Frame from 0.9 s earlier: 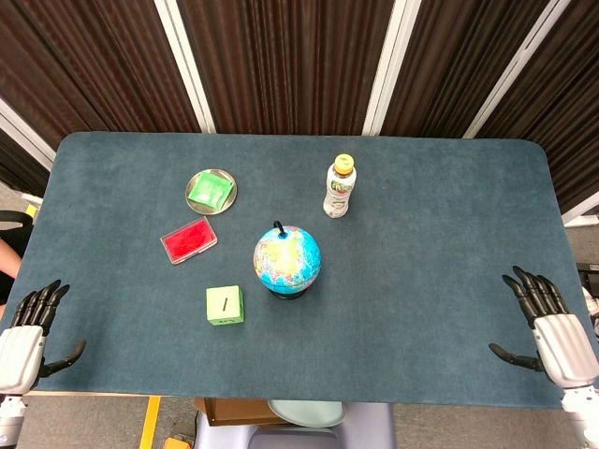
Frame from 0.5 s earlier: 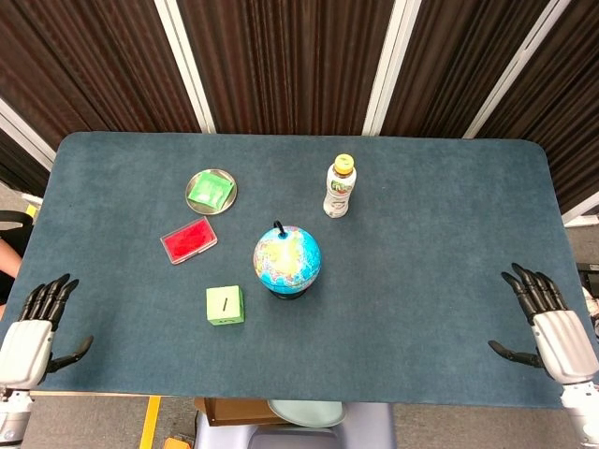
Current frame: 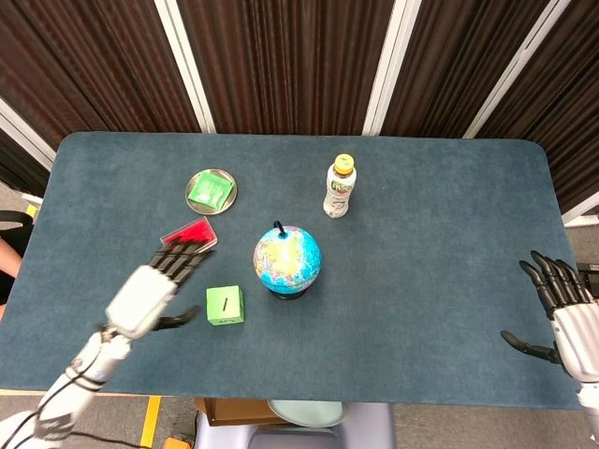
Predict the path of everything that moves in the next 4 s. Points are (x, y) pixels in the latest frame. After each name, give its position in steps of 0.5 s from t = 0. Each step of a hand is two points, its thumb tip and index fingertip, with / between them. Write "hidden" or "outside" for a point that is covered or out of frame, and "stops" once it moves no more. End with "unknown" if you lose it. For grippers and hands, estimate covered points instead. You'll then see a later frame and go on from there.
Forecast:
left robot hand: (199, 307)/(214, 251) (298, 303)/(329, 250) (308, 286)/(339, 236) (295, 279)/(321, 229) (268, 282)/(290, 231) (288, 288)/(315, 237) (308, 272)/(333, 224) (271, 276)/(294, 225) (238, 277)/(255, 222)

